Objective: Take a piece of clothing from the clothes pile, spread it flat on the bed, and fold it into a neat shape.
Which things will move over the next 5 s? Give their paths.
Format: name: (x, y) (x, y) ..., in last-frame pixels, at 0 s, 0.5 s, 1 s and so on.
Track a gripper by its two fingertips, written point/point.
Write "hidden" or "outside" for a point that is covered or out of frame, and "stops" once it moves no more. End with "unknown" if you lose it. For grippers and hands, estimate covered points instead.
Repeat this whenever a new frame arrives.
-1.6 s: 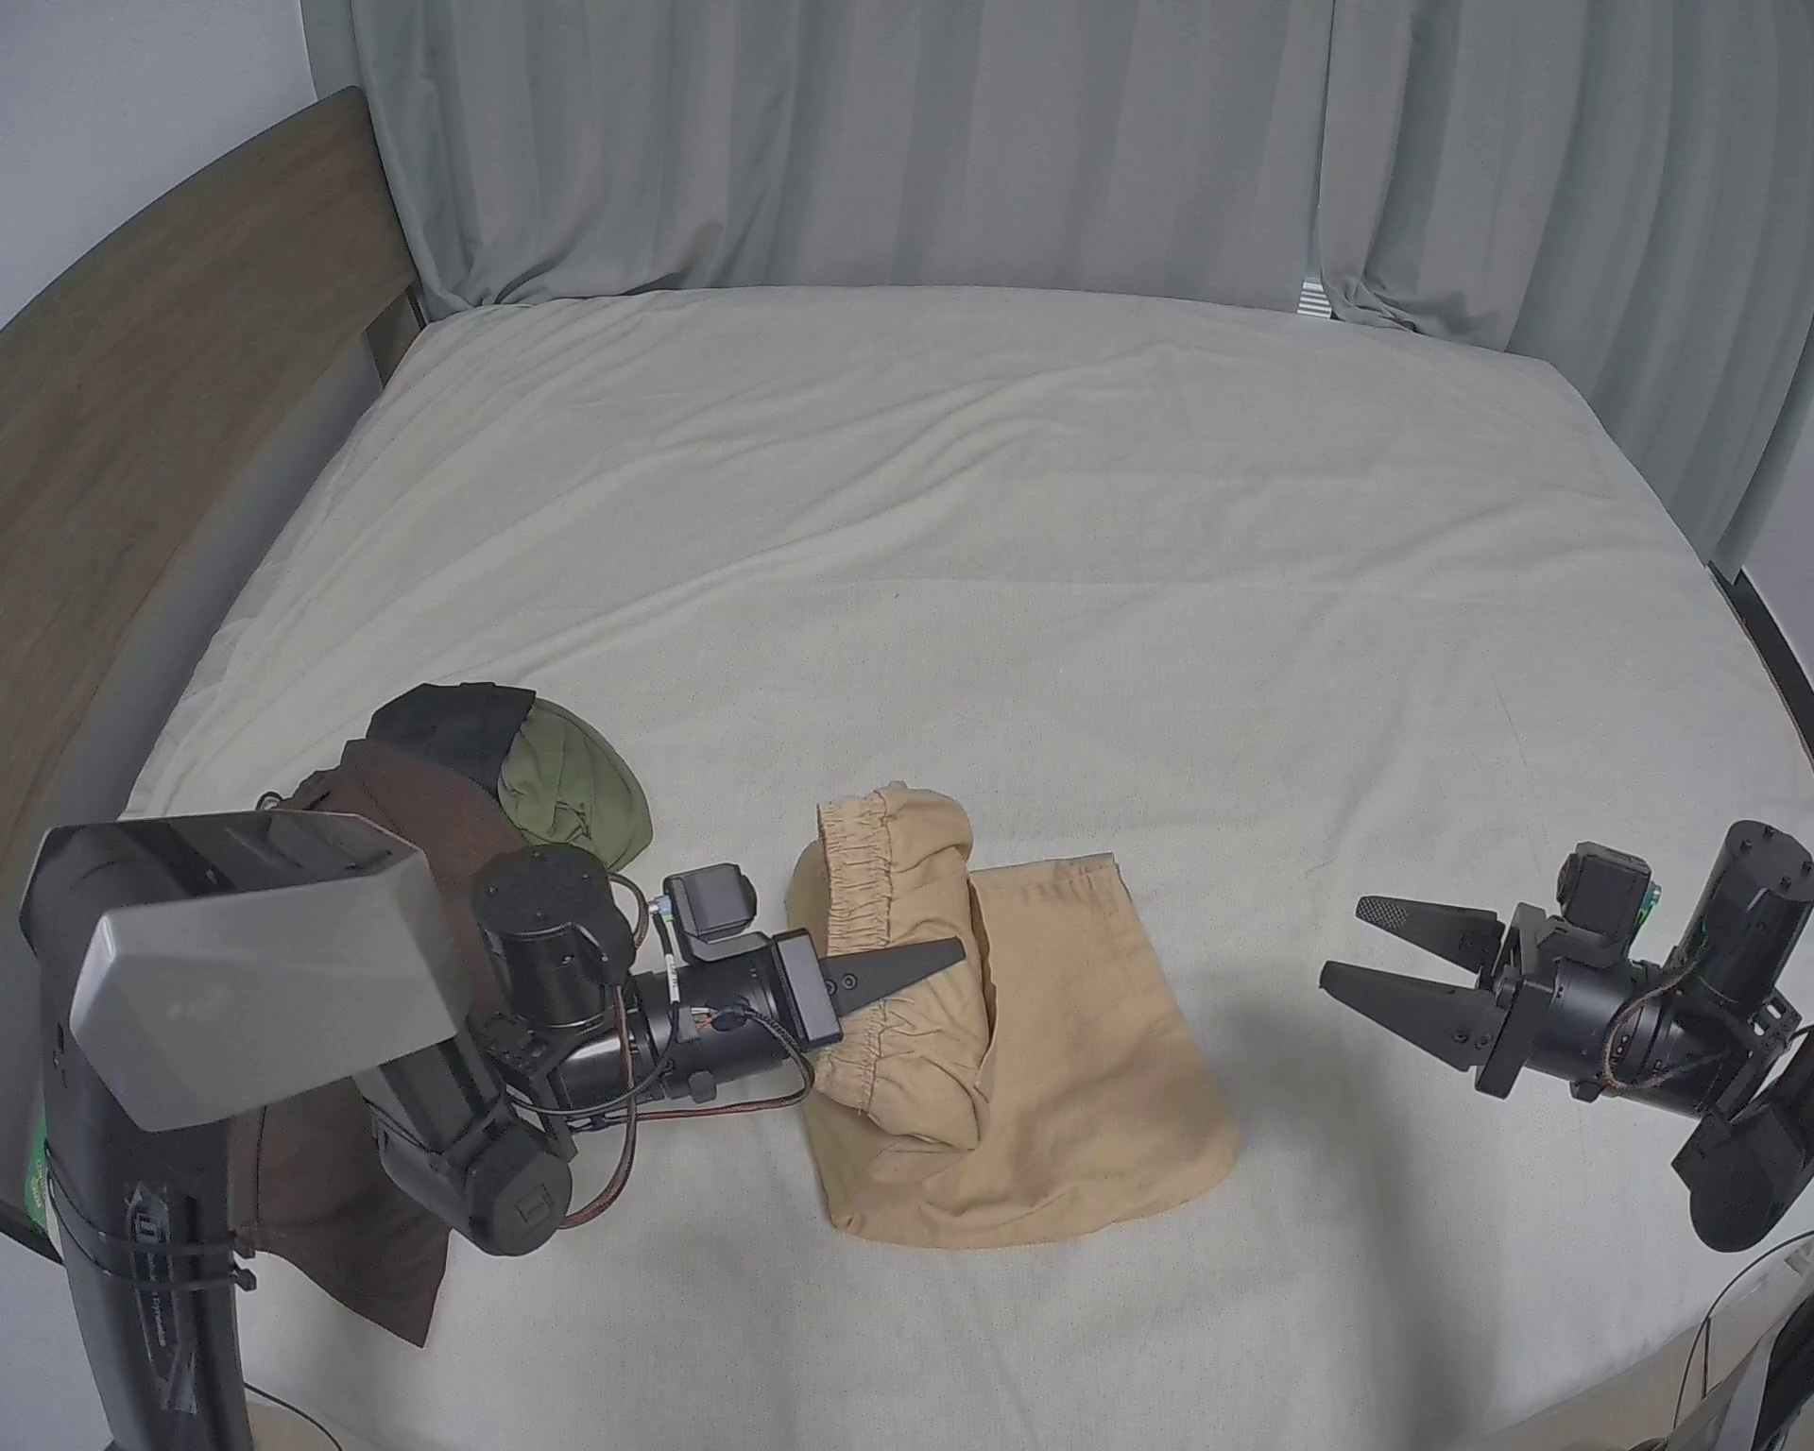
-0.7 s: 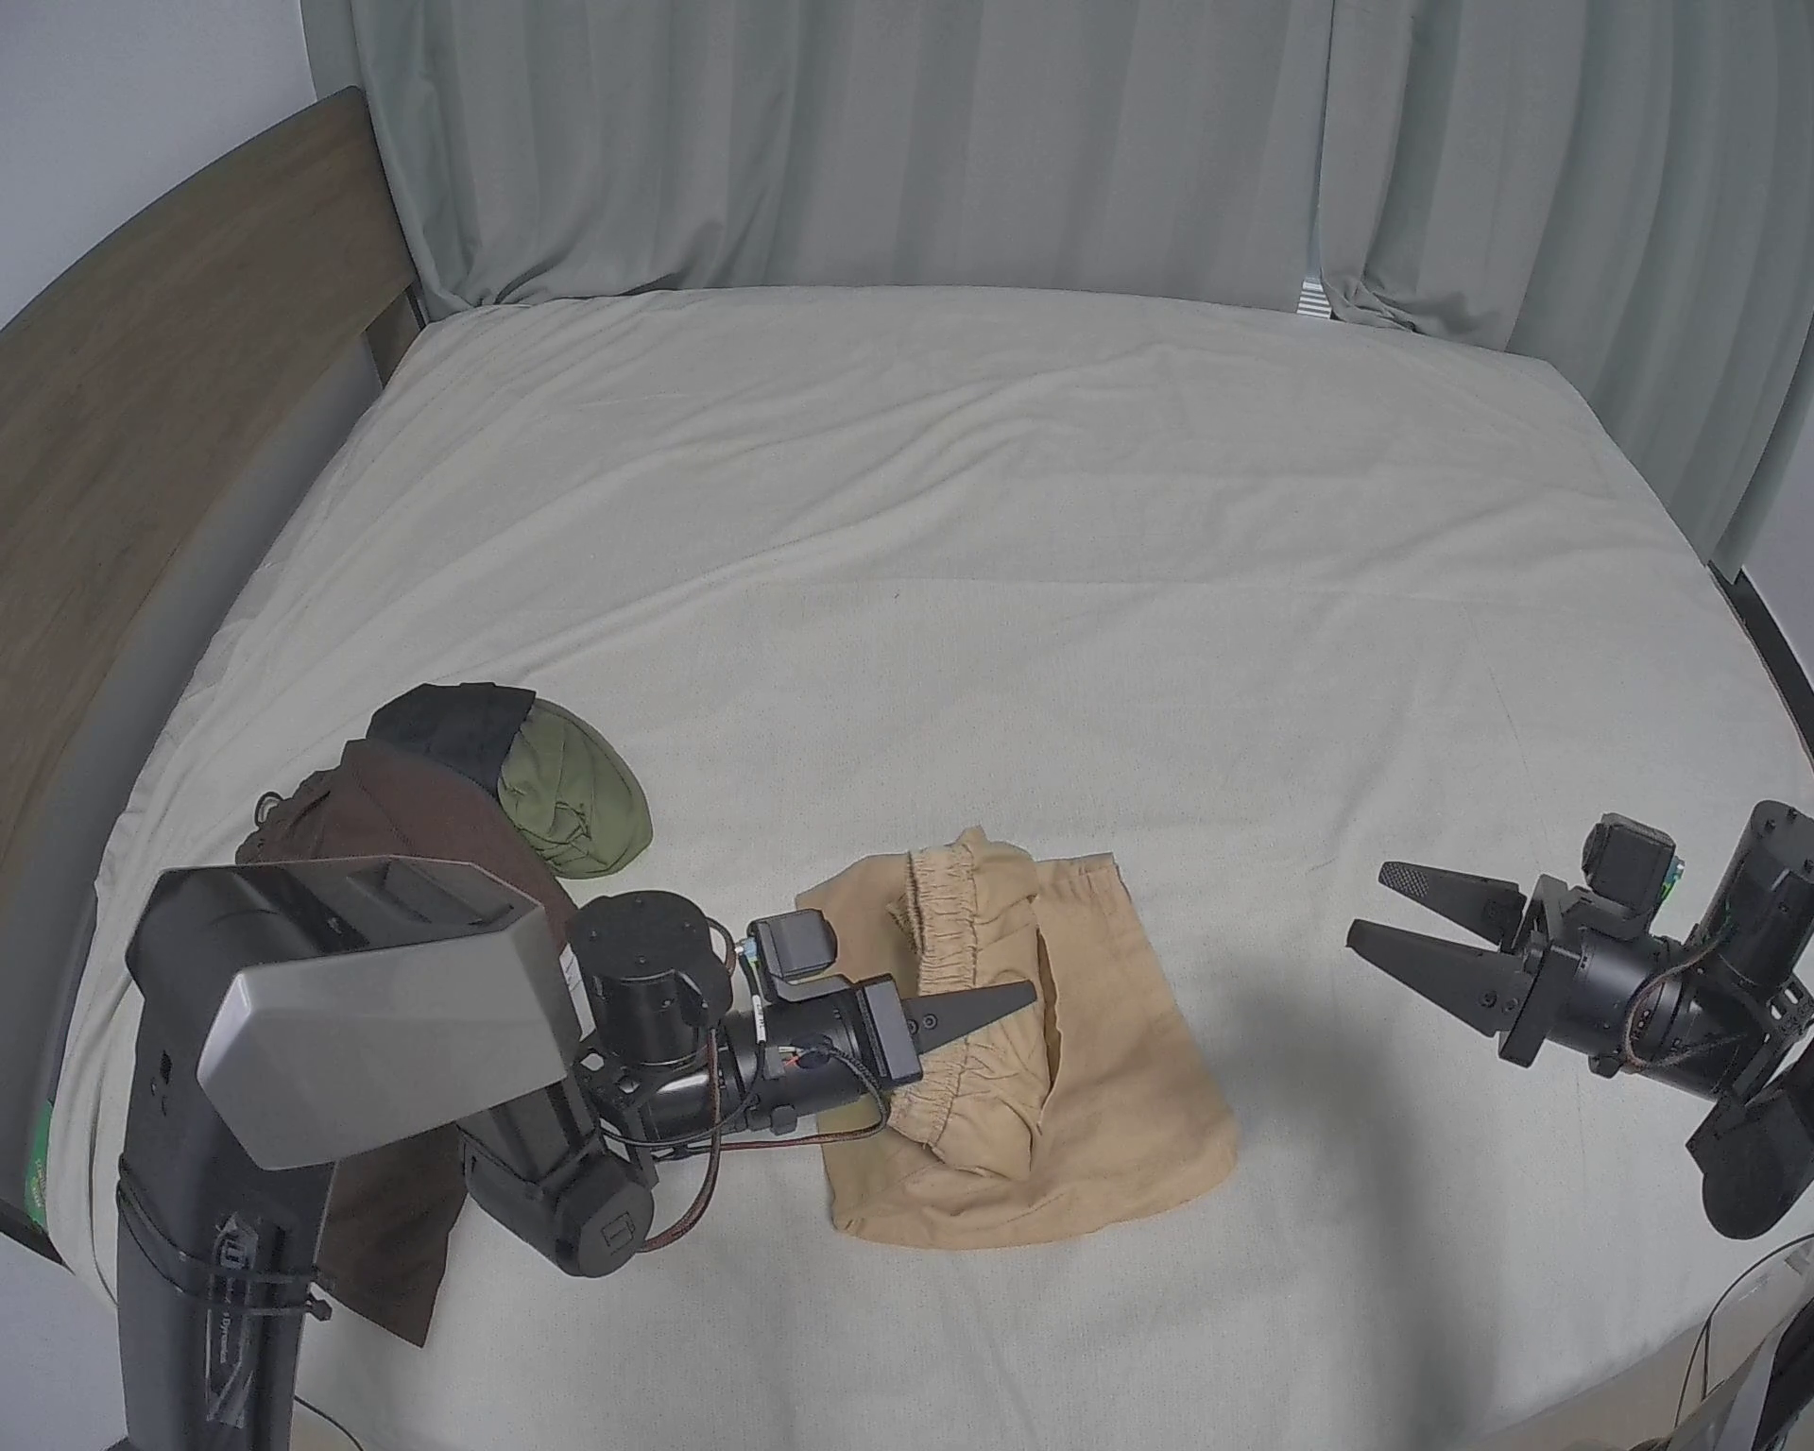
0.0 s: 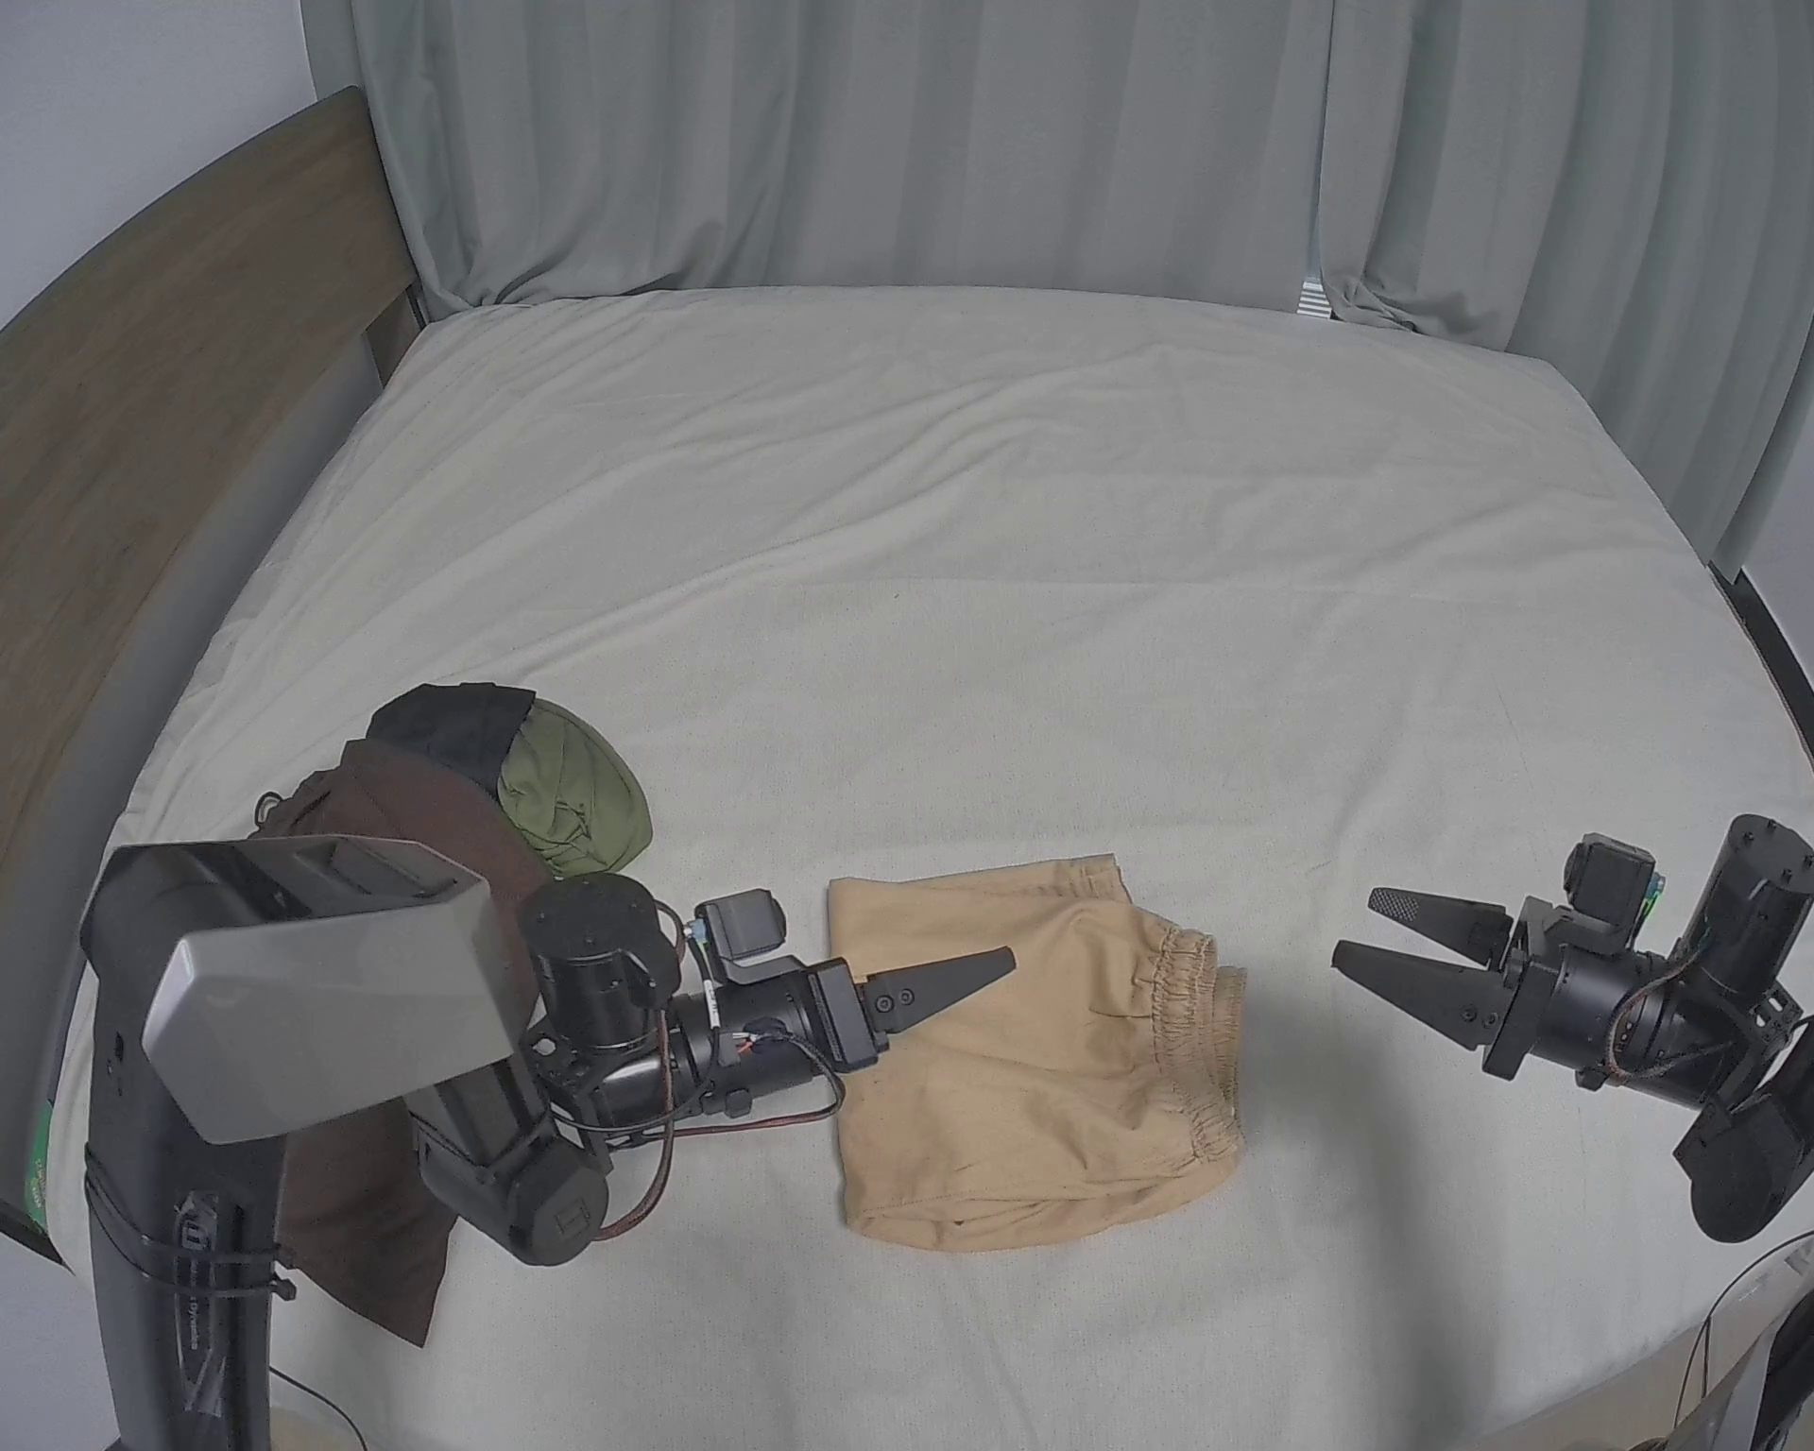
tan shorts: (1023, 1054) (1023, 1054) (1023, 1054) (1023, 1054) (1023, 1054) (1023, 1054) (1023, 1051) (1022, 1038) (1021, 1023) (1017, 950) (1012, 862)
robot's left gripper: (934, 973)/(1005, 957) (819, 928)/(905, 967) (670, 904)/(748, 1013) (625, 921)/(700, 1028) (619, 919)/(694, 1025) (614, 913)/(691, 1019) (616, 916)/(692, 1022) (621, 924)/(696, 1030) stops
robot's right gripper: (1343, 943)/(1380, 890) (1309, 992)/(1356, 954) (1252, 1010)/(1317, 1012) (1190, 1099)/(1269, 1107) (1156, 1109)/(1238, 1123) (1103, 1102)/(1181, 1129) (1133, 1114)/(1149, 1120) (1105, 1072)/(1121, 1076) (1085, 1005)/(1099, 1007) (1073, 902)/(1086, 904) (1052, 766)/(1063, 772)

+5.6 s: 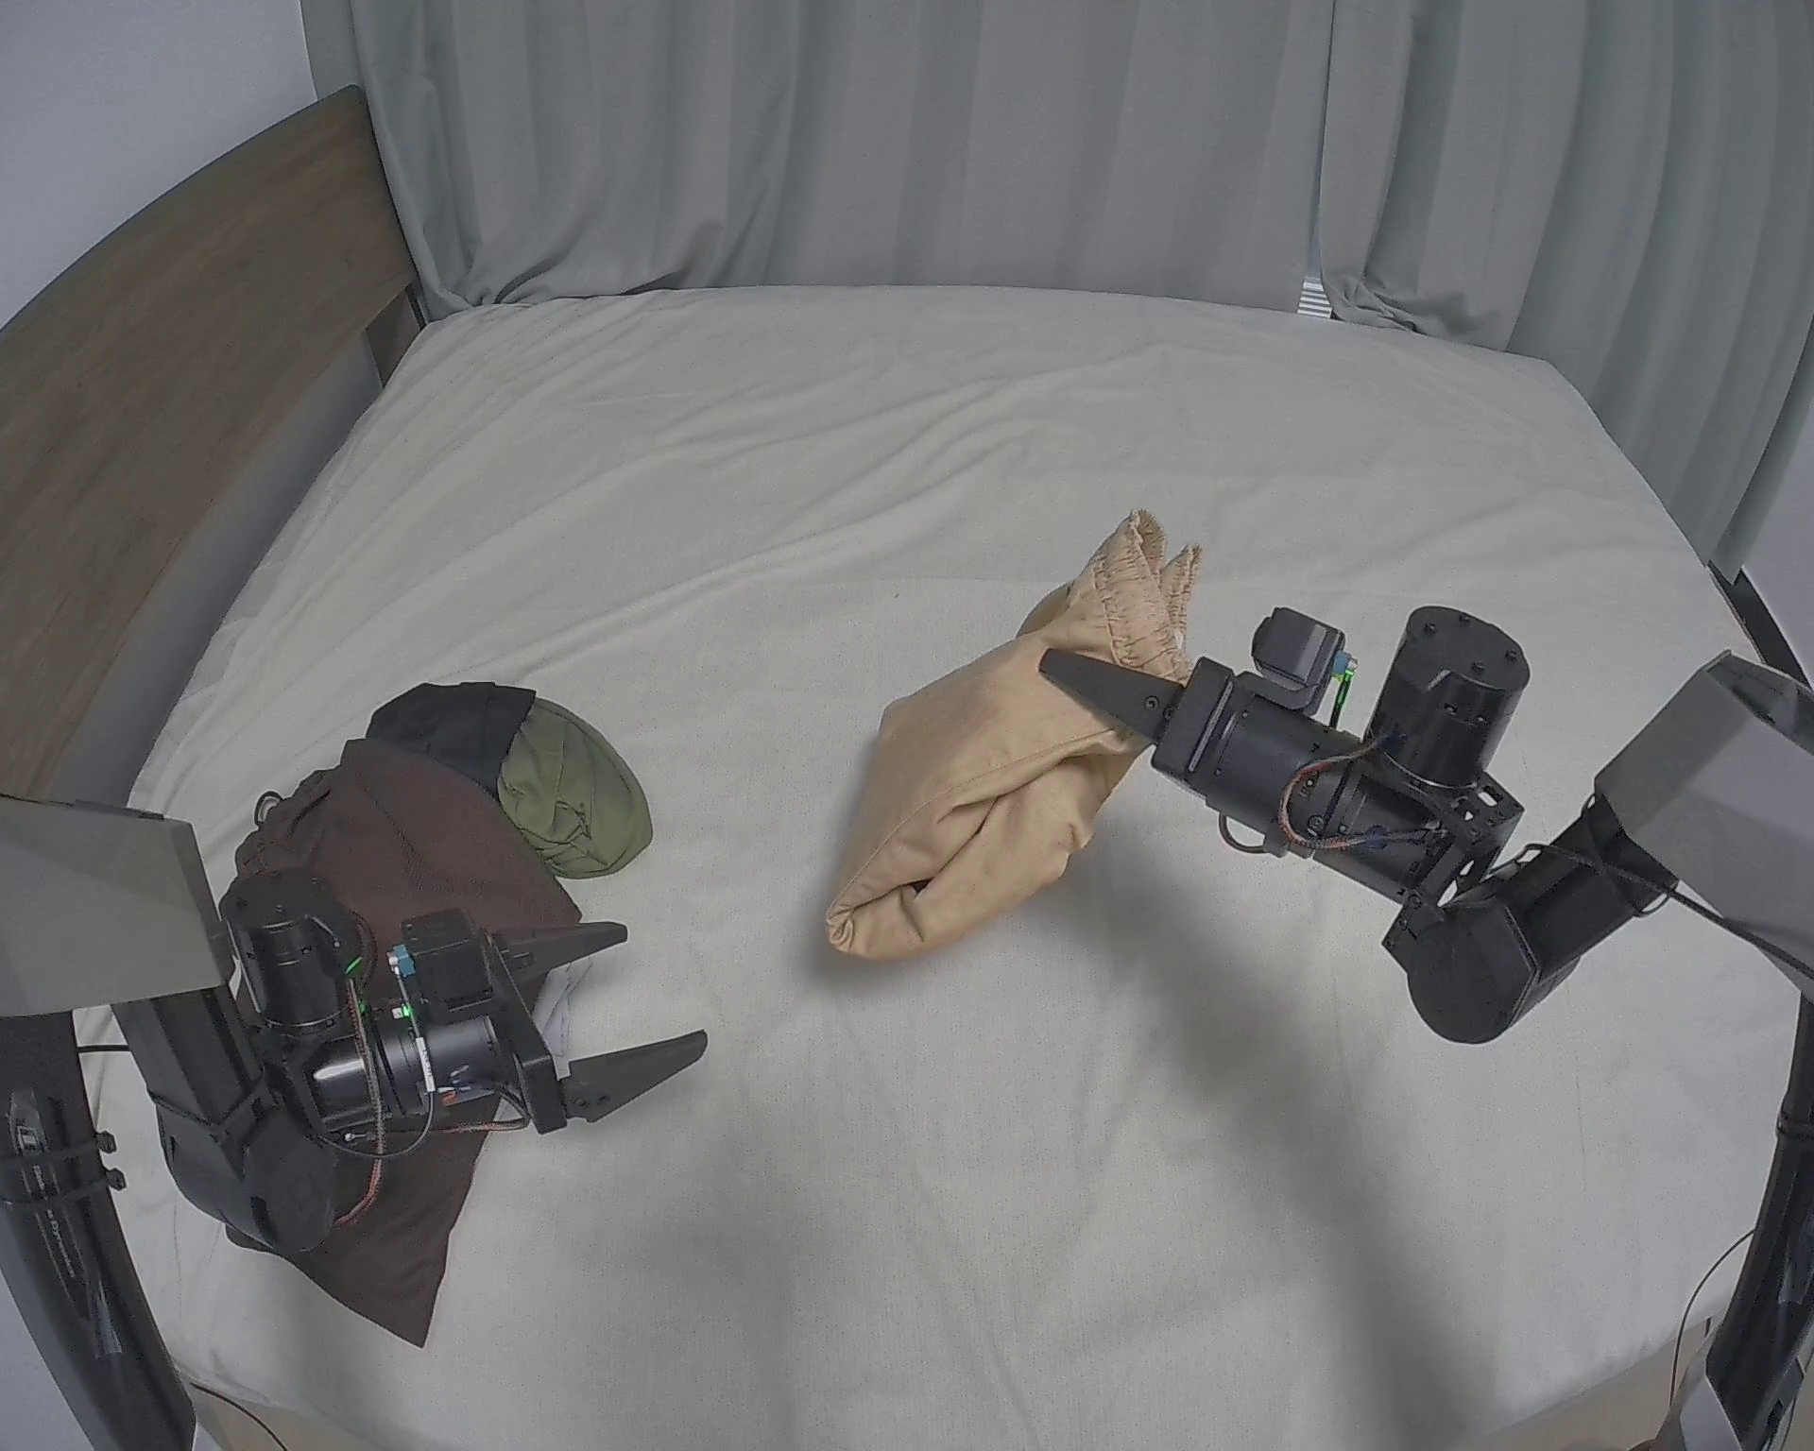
tan shorts: (1006, 757) (996, 714) (986, 672) (984, 699) (990, 765) (1005, 791) (1015, 799) stops
robot's right gripper: (1052, 653)/(1064, 662) (1041, 636)/(1053, 645) (1027, 585)/(1039, 595) (1017, 594)/(1029, 605) (1049, 717)/(1060, 726) (1060, 805)/(1079, 819) (1067, 846)/(1126, 883) (1074, 839)/(1134, 873) (1063, 742)/(1119, 783) (1070, 792)/(1125, 830) (1123, 735)/(1181, 772)

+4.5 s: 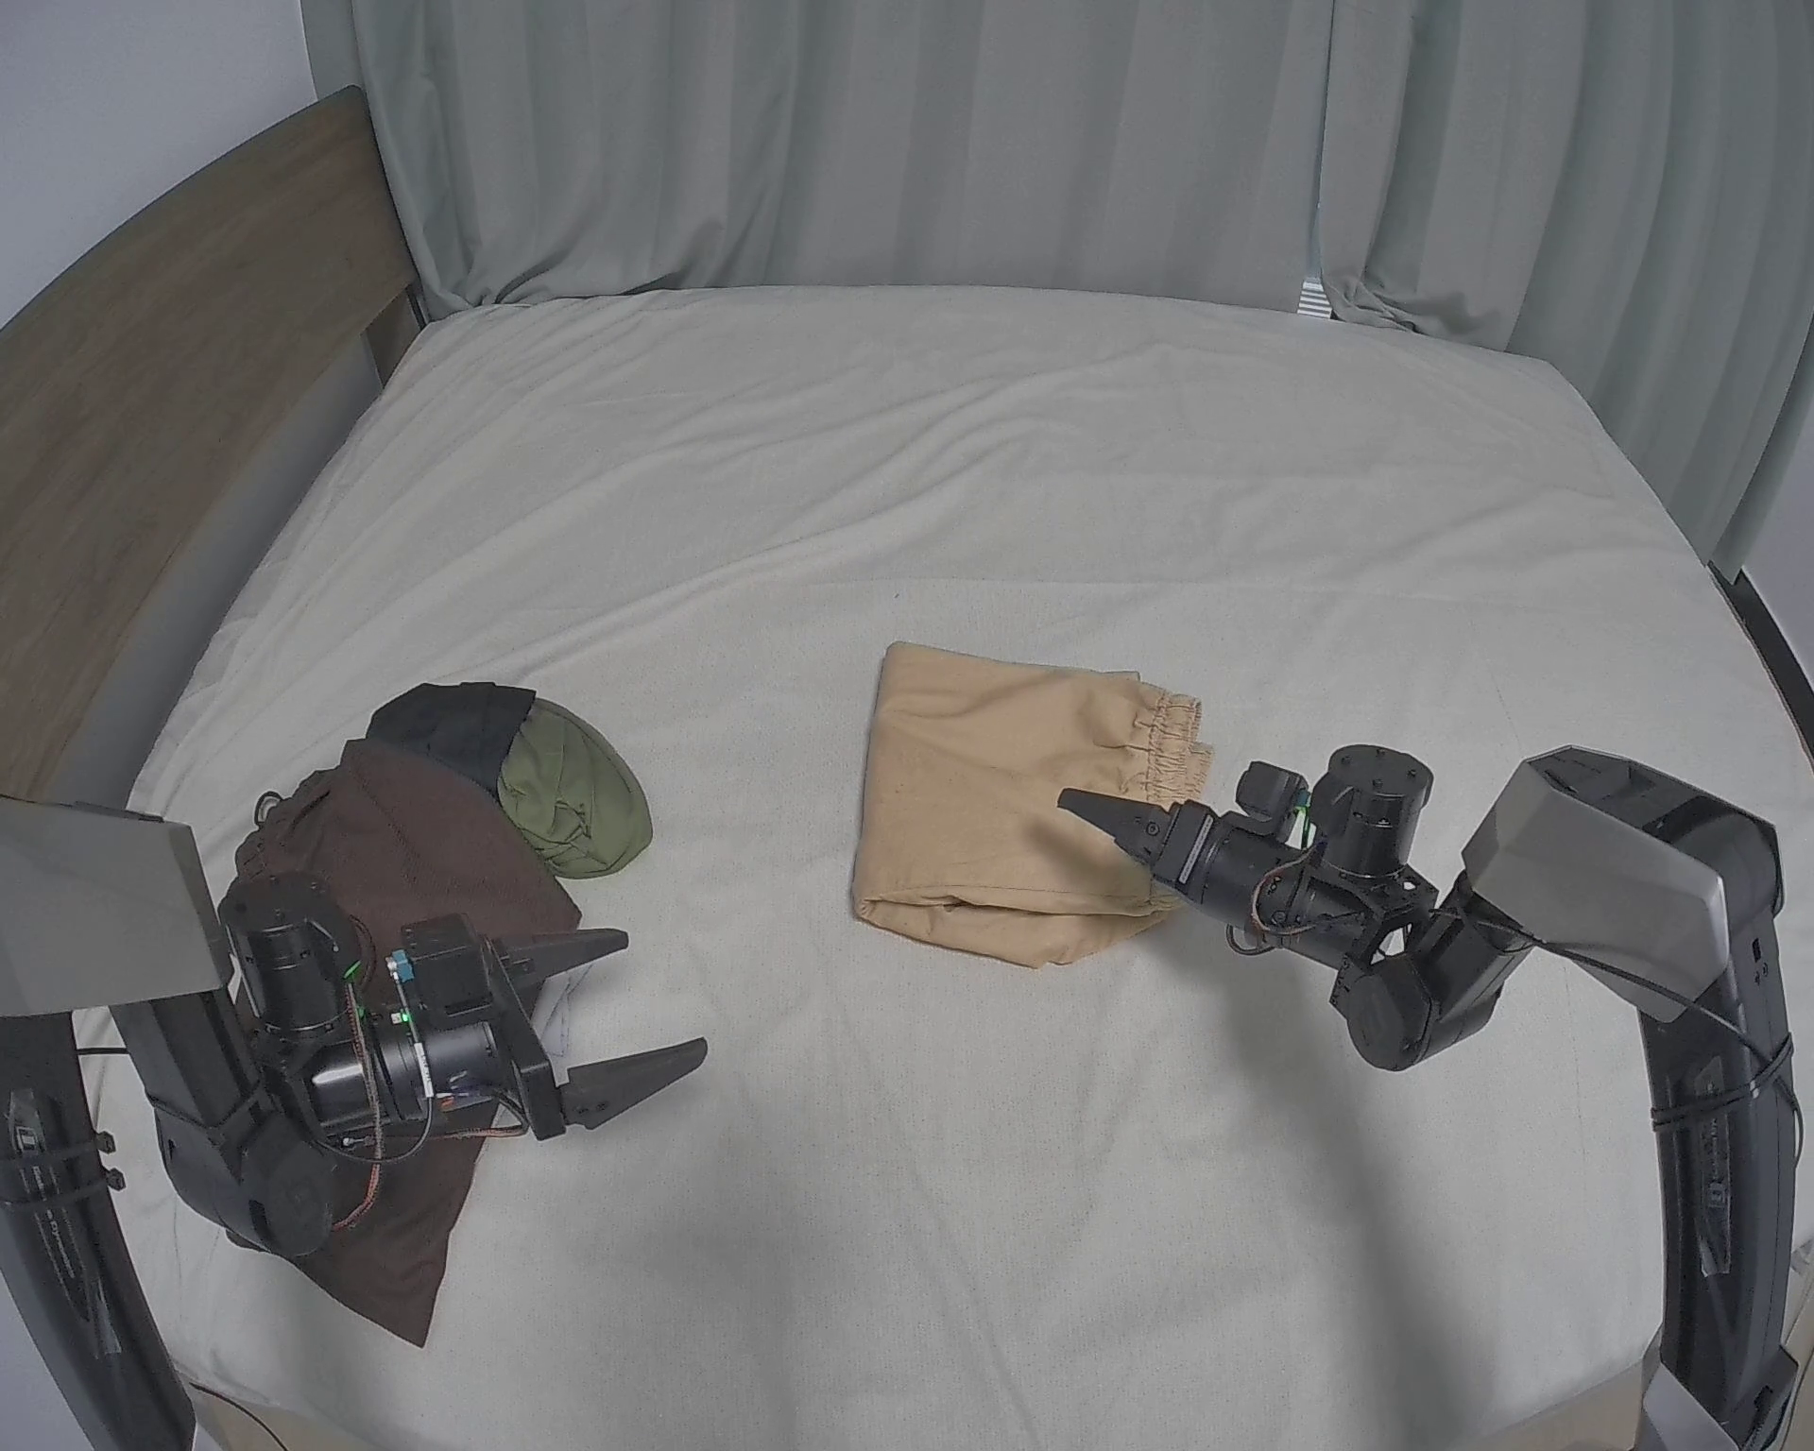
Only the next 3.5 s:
robot's left gripper: (624, 937)/(698, 1044) (633, 916)/(704, 1035) (754, 982)/(824, 1156) (677, 1026)/(753, 1263) (507, 1019)/(594, 1268) (275, 1104)/(378, 1349) (214, 1274)/outside (74, 1211)/(198, 1278)
robot's right gripper: (1070, 792)/(1125, 830) (1123, 735)/(1181, 772) (1387, 799)/(1458, 781) (1570, 839)/(1647, 791) (1688, 1060)/(1749, 948) (1713, 1248)/(1793, 1099) (1716, 1203)/(1808, 1139) (1715, 1206)/(1807, 1144)

